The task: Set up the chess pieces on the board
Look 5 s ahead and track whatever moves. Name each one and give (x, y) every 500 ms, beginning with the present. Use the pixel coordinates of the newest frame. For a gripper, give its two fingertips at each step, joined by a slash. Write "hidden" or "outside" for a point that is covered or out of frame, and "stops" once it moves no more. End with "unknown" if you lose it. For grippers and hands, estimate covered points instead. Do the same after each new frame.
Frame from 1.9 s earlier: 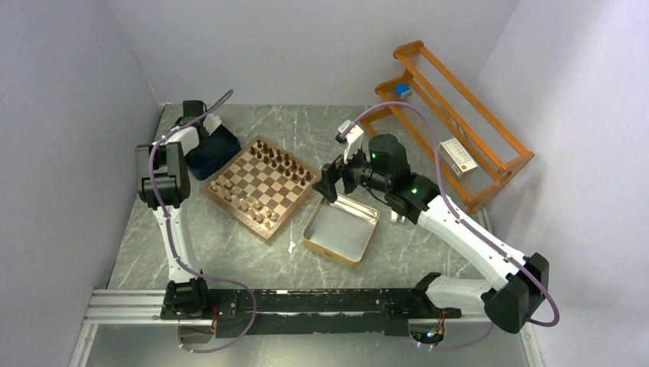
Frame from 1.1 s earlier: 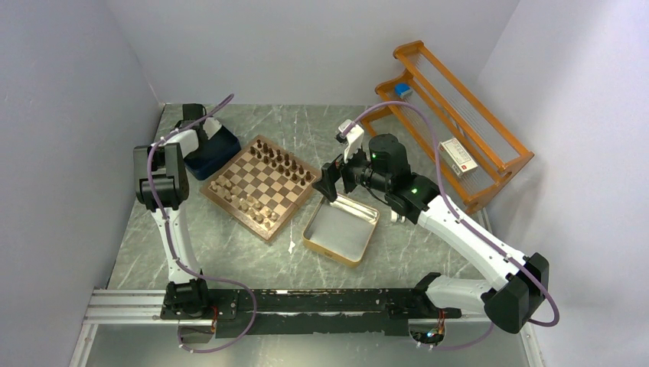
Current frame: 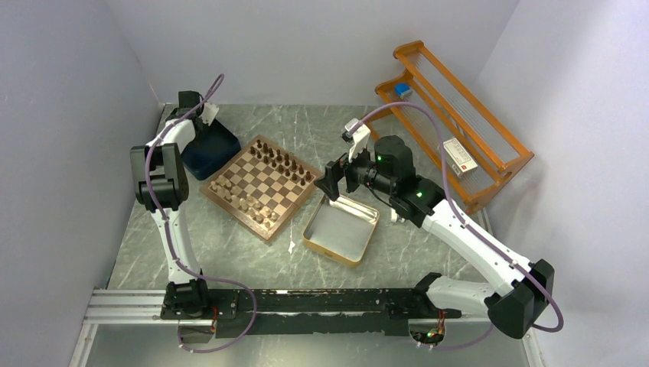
light wooden chess piece: hidden hidden hidden hidden hidden hidden (269, 149) (268, 162) hidden hidden hidden
robot's left gripper: (186, 141)/(192, 144) (178, 147)/(183, 151) (178, 152)/(180, 153) (192, 146)/(194, 146) (202, 129)/(203, 129) (251, 123)/(252, 123) (270, 143)/(271, 144) (266, 155)/(267, 155) (268, 162)/(269, 162) (270, 177)/(271, 178) (271, 189)/(272, 190)
robot's right gripper: (314, 181)/(336, 162) (314, 182)/(336, 162) (314, 182)/(336, 162) (313, 177)/(335, 158) (310, 174)/(333, 157) (300, 157)/(312, 152) (282, 184)/(296, 175) (256, 183)/(271, 168) (259, 171)/(267, 163) (267, 184)/(269, 179) (270, 196)/(271, 190)

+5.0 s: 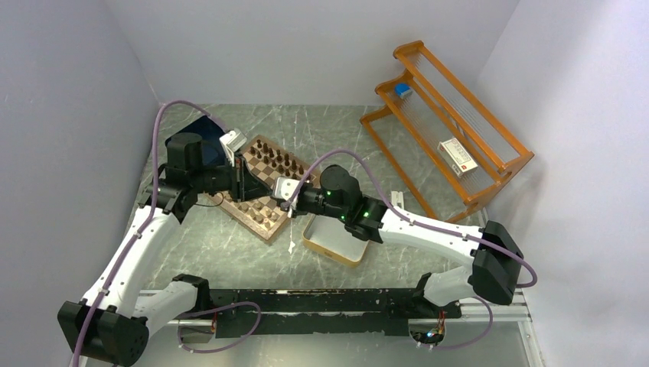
robot's left gripper: (272, 189)/(272, 190) (258, 178)/(260, 179) (236, 179)/(238, 179) (239, 185)/(240, 186) (241, 188)/(242, 189) (242, 189)/(244, 189) (242, 190)/(244, 191) (241, 191)/(245, 192) (239, 190)/(243, 191) (226, 156)/(246, 161) (233, 174)/(257, 185)
robot's right gripper: (270, 196)/(271, 190) (283, 220)/(295, 186) (304, 218)/(322, 189) (309, 224)/(326, 196) (308, 225)/(325, 197) (309, 225)/(326, 197) (312, 225)/(329, 197) (313, 225)/(329, 197) (313, 225)/(329, 197) (319, 217)/(341, 199) (353, 204)/(380, 200)

